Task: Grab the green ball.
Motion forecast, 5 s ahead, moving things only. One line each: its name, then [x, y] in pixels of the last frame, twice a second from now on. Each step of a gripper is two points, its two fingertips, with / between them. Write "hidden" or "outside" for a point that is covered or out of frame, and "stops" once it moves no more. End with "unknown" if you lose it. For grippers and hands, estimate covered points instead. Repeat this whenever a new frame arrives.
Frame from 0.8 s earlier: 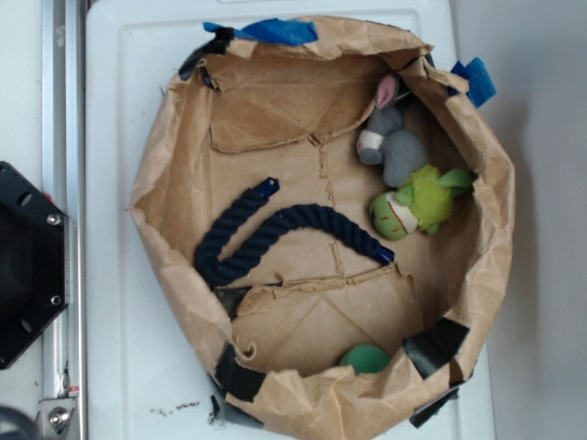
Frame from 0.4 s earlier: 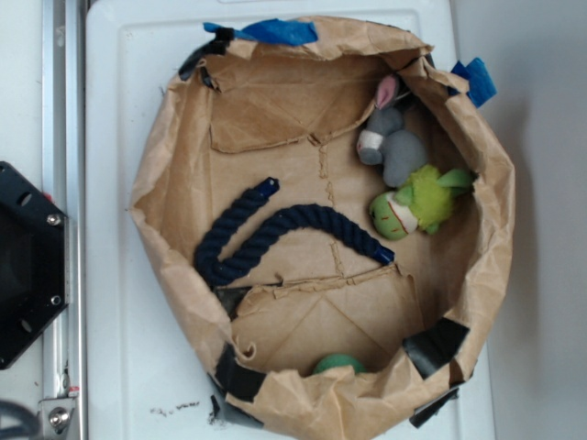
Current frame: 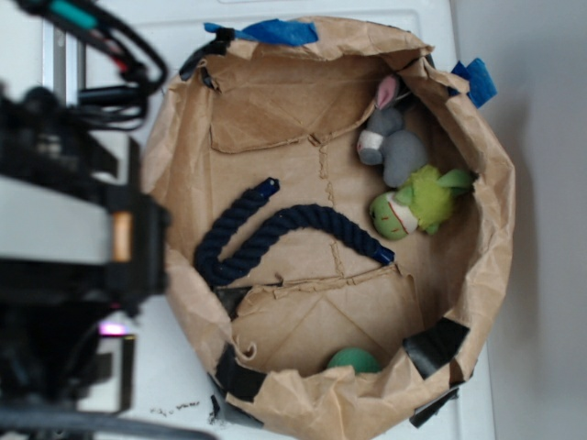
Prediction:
green ball: [353, 374] [350, 376] [348, 378] [348, 378] [348, 378] [348, 378] [348, 378] [348, 378] [347, 382] [347, 392] [352, 378]
robot's right gripper: [139, 198]/[131, 338] [275, 181]/[207, 291] [290, 155]/[222, 263] [374, 194]/[295, 260] [388, 211]/[300, 247] [394, 251]/[308, 274] [389, 309]/[304, 325] [385, 355]/[303, 367] [386, 381]/[306, 394] [371, 402]/[313, 410] [375, 374]/[325, 382]

